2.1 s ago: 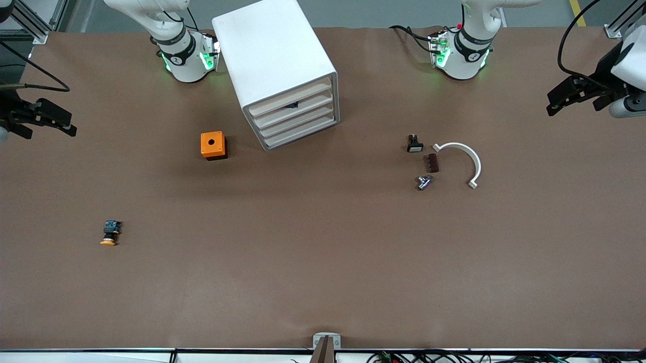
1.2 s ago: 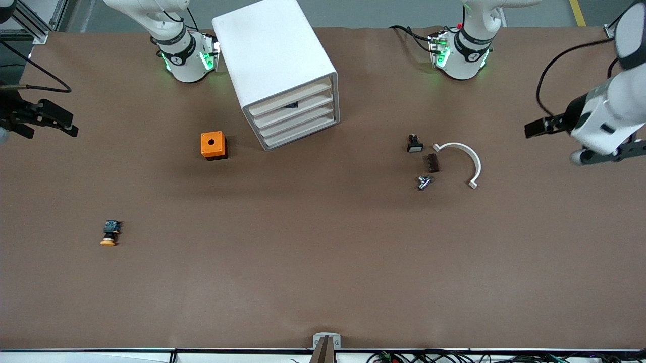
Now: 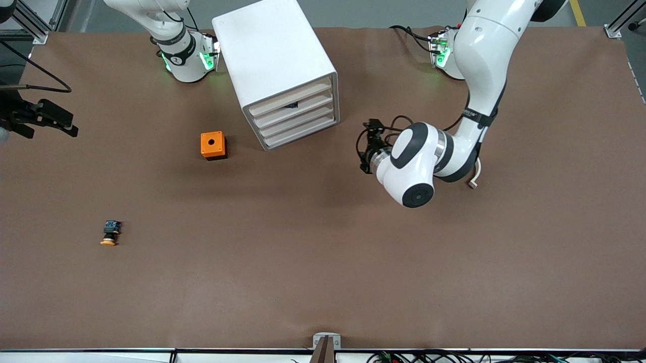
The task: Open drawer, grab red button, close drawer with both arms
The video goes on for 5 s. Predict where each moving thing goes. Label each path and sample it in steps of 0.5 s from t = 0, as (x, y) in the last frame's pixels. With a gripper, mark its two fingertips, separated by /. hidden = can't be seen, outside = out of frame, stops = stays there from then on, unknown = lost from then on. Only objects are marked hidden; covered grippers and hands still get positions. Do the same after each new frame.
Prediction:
white drawer: (283, 81) (283, 81) (283, 81) (283, 81) (289, 96) (300, 122) (304, 132) stops
red push button: (289, 104) (289, 104) (289, 104) (289, 104) (295, 118) (306, 142) (309, 152) stops
robot's left gripper: (361, 151)/(366, 125) (320, 137)/(317, 121) (305, 120)/(302, 108) (301, 112)/(299, 104) (305, 120)/(304, 117) (325, 156)/(324, 153) (334, 176)/(330, 163) (374, 203)/(367, 178) (404, 216)/(405, 187) (407, 221)/(424, 197) (389, 214)/(414, 198)
robot's right gripper: (34, 134)/(75, 133) (35, 134)/(75, 133) (38, 135)/(79, 133) (38, 134)/(78, 132) (52, 145)/(90, 144) (62, 170)/(97, 172) (126, 155)/(152, 176) (207, 138)/(220, 169) (267, 145)/(271, 175) (291, 146)/(290, 175) (300, 142)/(299, 170)

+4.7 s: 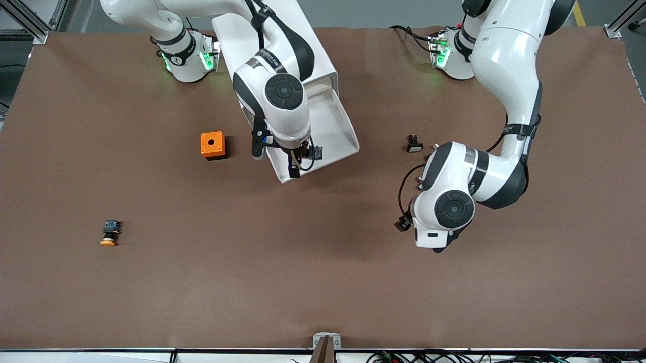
white drawer: (304, 132) (304, 132) (304, 132) (304, 132) (304, 132) (300, 123) (288, 95) (283, 81) stops
red push button: (309, 152) (309, 152) (309, 152) (307, 152) (277, 157) (209, 176) (163, 207) (141, 223) (141, 226) stops
robot's left gripper: (402, 219)/(423, 198) (373, 211)/(400, 197) (352, 201)/(380, 190) (342, 195)/(369, 182) (333, 187)/(358, 175) (314, 174)/(339, 162) (294, 145)/(318, 133) (285, 127)/(308, 112) (307, 158)/(326, 140) (402, 208)/(422, 184) (493, 195)/(524, 176)
robot's right gripper: (297, 143)/(296, 172) (303, 142)/(302, 169) (314, 142)/(313, 168) (317, 146)/(318, 158) (289, 143)/(295, 155) (199, 165)/(211, 174) (142, 206)/(155, 208) (138, 217)/(150, 218) (136, 219)/(148, 220) (136, 224)/(147, 225) (118, 221)/(145, 223)

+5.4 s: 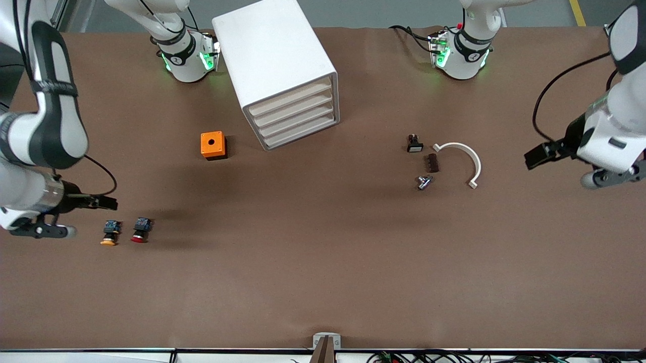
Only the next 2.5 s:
robot's left gripper: (530, 165)/(569, 155) (545, 113)/(586, 107) (545, 106)/(586, 100) (545, 106)/(587, 100) (549, 109)/(591, 103) (550, 109)/(592, 102)
robot's right gripper: (82, 204)/(113, 206) (40, 171)/(78, 173) (38, 162)/(76, 164) (49, 161)/(85, 164) (44, 153)/(81, 158) (43, 142)/(81, 146)

